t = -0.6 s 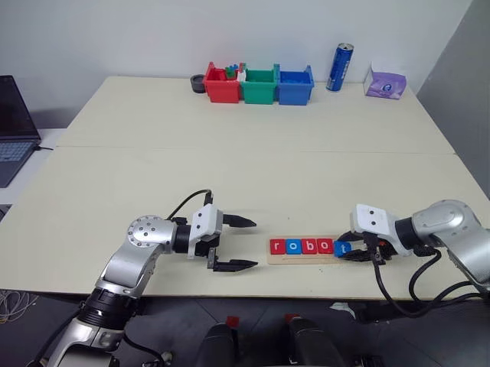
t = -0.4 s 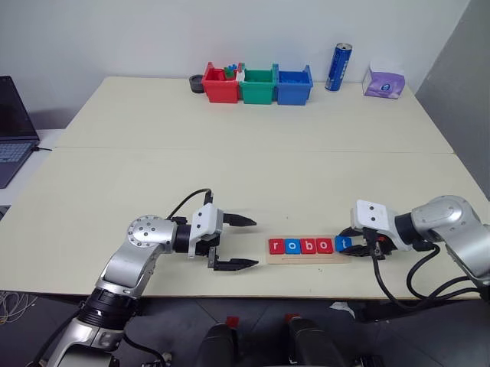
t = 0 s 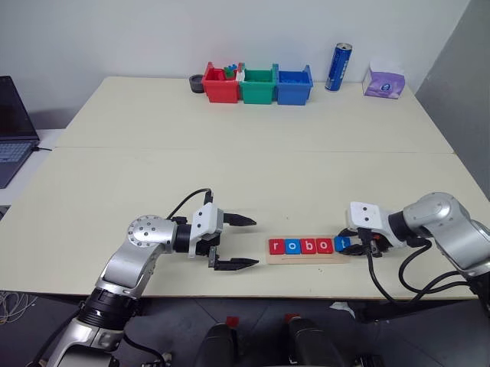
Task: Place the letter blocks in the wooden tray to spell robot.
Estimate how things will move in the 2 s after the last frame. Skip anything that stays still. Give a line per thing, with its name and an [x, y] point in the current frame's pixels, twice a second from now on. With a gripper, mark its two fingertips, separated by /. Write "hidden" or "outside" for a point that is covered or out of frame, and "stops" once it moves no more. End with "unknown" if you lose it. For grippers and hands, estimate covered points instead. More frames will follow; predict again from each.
left gripper: [256, 223]/[259, 261] [256, 222]/[259, 261] [256, 223]/[259, 261] [255, 223]/[258, 261] [220, 203]/[237, 228]
right gripper: [338, 236]/[338, 252] [333, 237]/[335, 254] [335, 218]/[336, 248] [341, 230]/[342, 245] [365, 213]/[366, 217]

